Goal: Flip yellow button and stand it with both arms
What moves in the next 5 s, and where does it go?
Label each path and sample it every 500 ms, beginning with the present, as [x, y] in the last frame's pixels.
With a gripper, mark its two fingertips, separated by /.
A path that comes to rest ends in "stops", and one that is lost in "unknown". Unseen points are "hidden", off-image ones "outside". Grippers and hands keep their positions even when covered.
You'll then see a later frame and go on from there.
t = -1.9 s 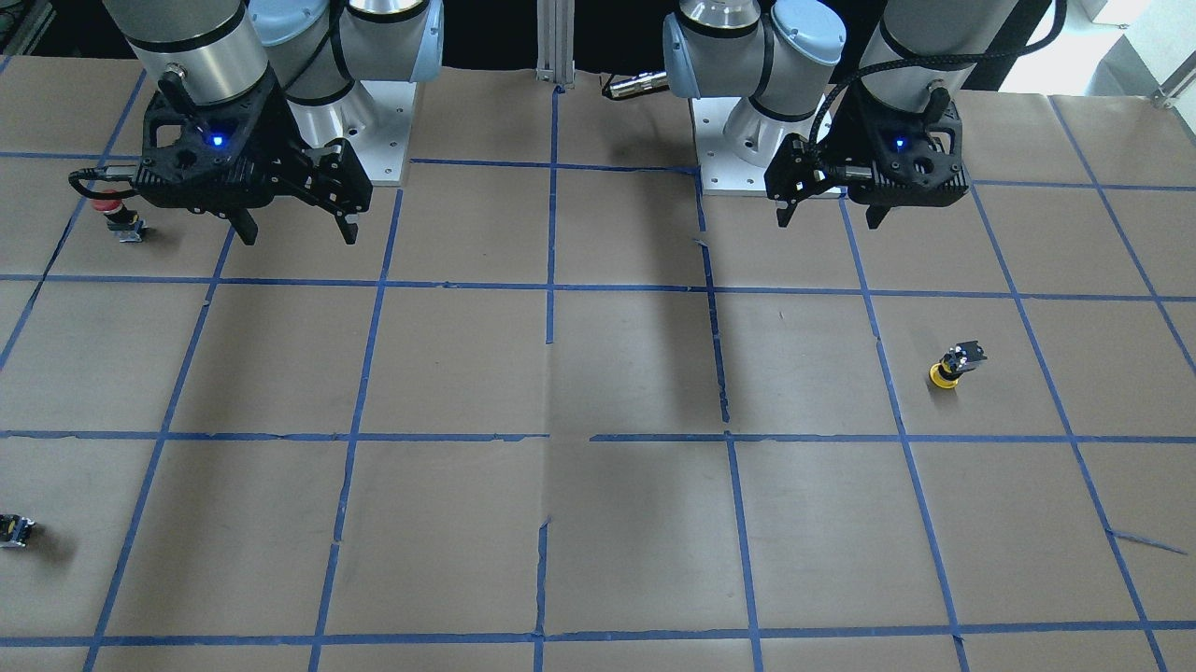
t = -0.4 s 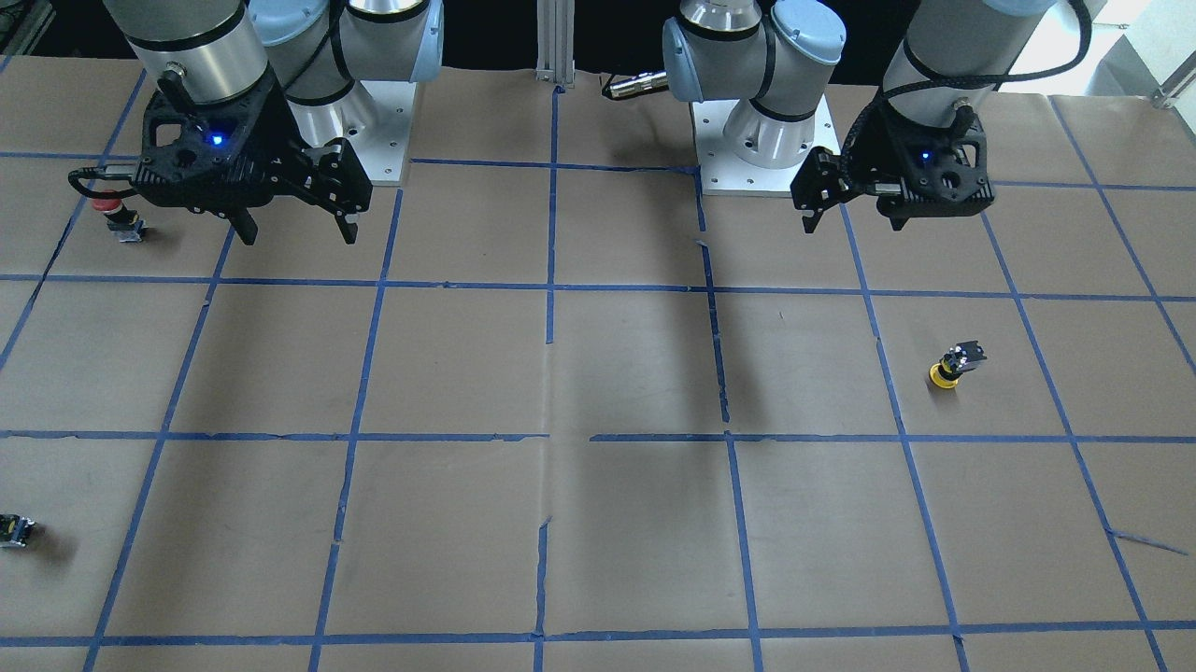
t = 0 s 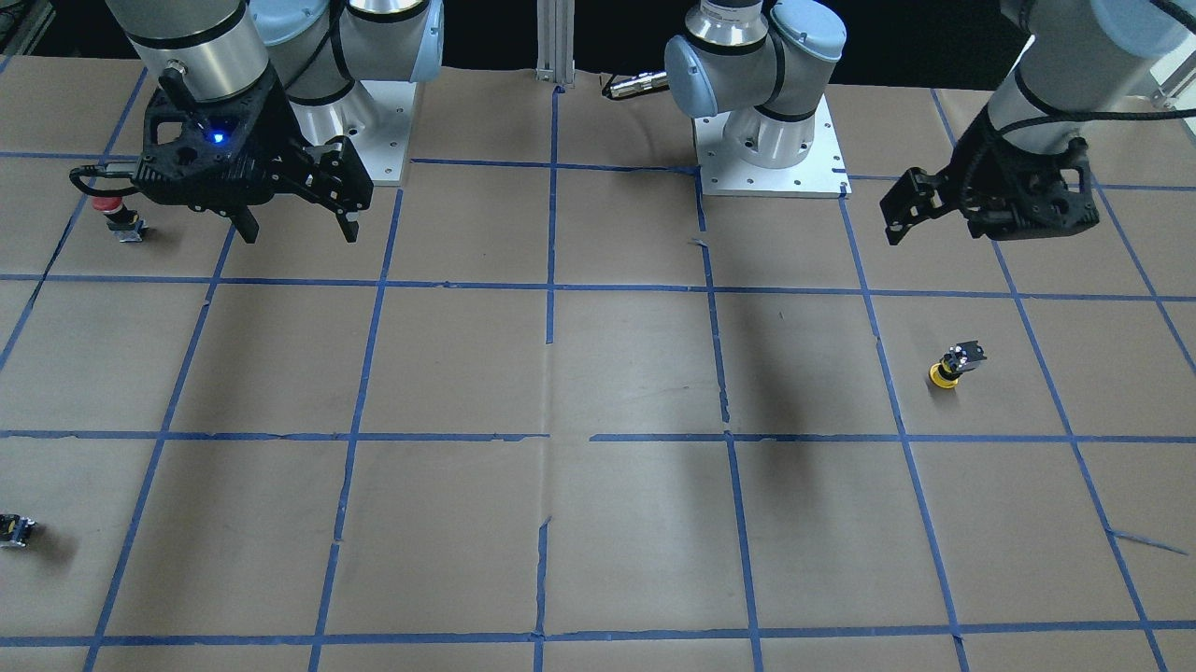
yellow push button: [957, 364] [957, 364] [957, 364] [957, 364] [957, 364] [958, 364] [957, 361] [911, 348] [837, 330] [750, 310] [623, 283]
robot's left gripper: [966, 234]/[891, 241] [1022, 288]/[956, 293] [1016, 330]/[954, 333] [996, 344]/[941, 347] [989, 345]/[941, 348] [982, 347]/[945, 349] [975, 346]/[950, 348] [972, 324]/[947, 326] [910, 306]/[890, 309] [776, 288]/[767, 294] [614, 269]/[607, 277]
robot's right gripper: [350, 236]/[258, 237] [351, 235]/[260, 235] [351, 240]/[260, 240] [353, 244]/[262, 244] [352, 242]/[261, 243] [350, 241]/[259, 242] [351, 243]/[260, 244] [348, 244]/[256, 245] [308, 250]/[215, 250] [255, 260]/[182, 261] [169, 241]/[167, 256]

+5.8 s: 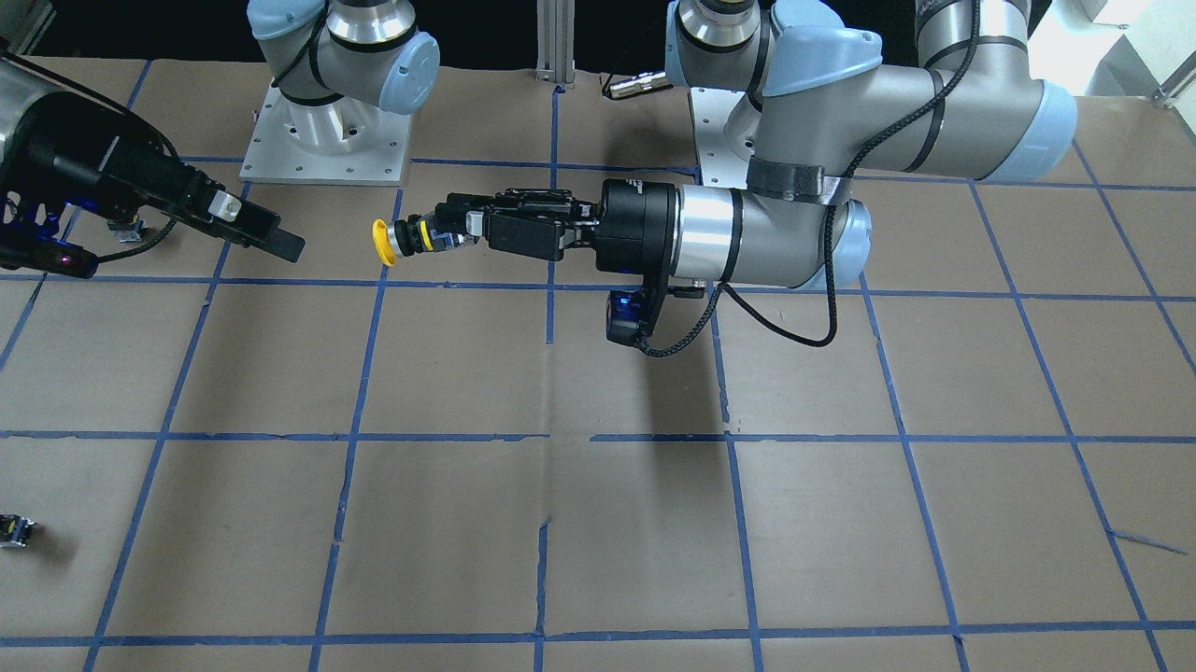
yellow push button: [415, 237] [396, 226] [396, 223] [393, 219] [387, 213] [297, 259] [215, 289] [139, 313] [62, 338] [56, 342] [72, 334]
robot's left gripper: [447, 207]/[437, 217] [427, 196]/[416, 205] [426, 195]/[415, 204] [426, 190]/[415, 199] [442, 169]/[421, 187] [544, 198]/[510, 210] [758, 268]/[699, 281] [896, 234]/[814, 245] [906, 214]/[821, 226] [896, 199]/[813, 210] [851, 214]/[770, 219]
robot's right gripper: [281, 231]/[305, 251] [353, 244]/[363, 258] [380, 232]/[383, 243] [383, 229]/[385, 237] [371, 224]/[373, 234] [277, 268]/[270, 273] [216, 285]/[191, 284] [148, 312]/[118, 309] [61, 342]/[28, 341] [52, 347]/[18, 344] [73, 348]/[32, 345]

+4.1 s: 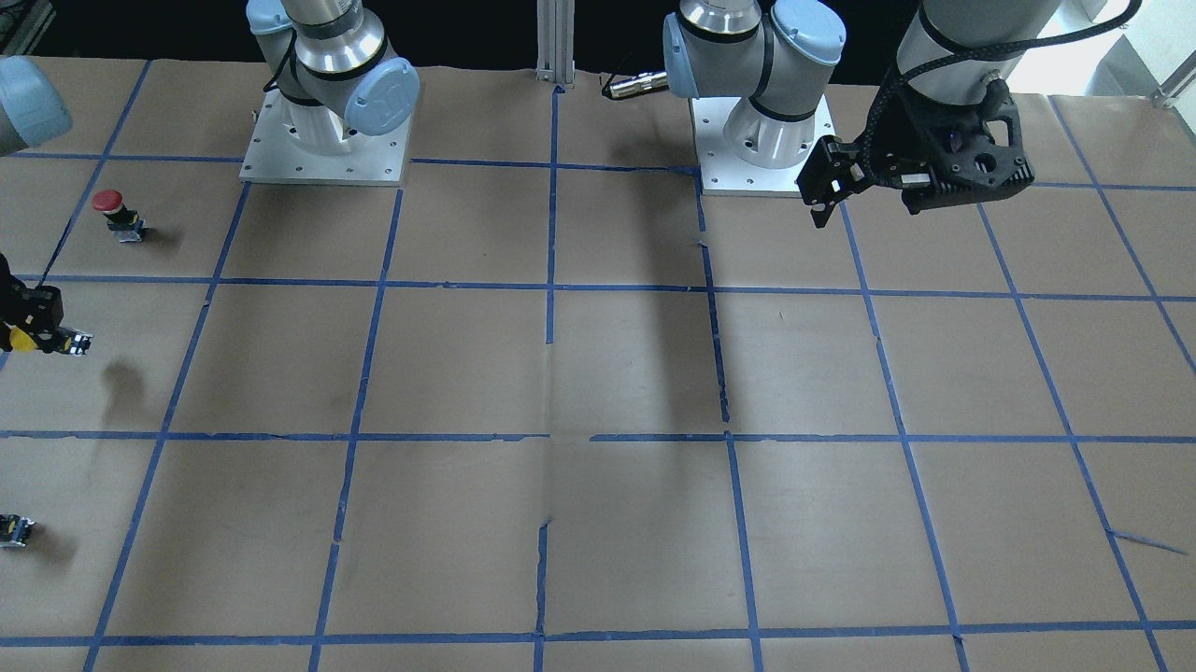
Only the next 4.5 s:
yellow push button: [50, 342] [58, 341] [74, 333] stops
robot's left gripper: [905, 211]/[820, 223] [892, 199]/[809, 210] [844, 217]/[763, 220] stops
robot's right gripper: [52, 345]/[17, 344] [56, 346]/[22, 344] [78, 348]/[31, 345] [76, 327]/outside [59, 300]/outside [171, 285]/[75, 291] [332, 262]/[237, 261] [353, 261]/[258, 259] stops

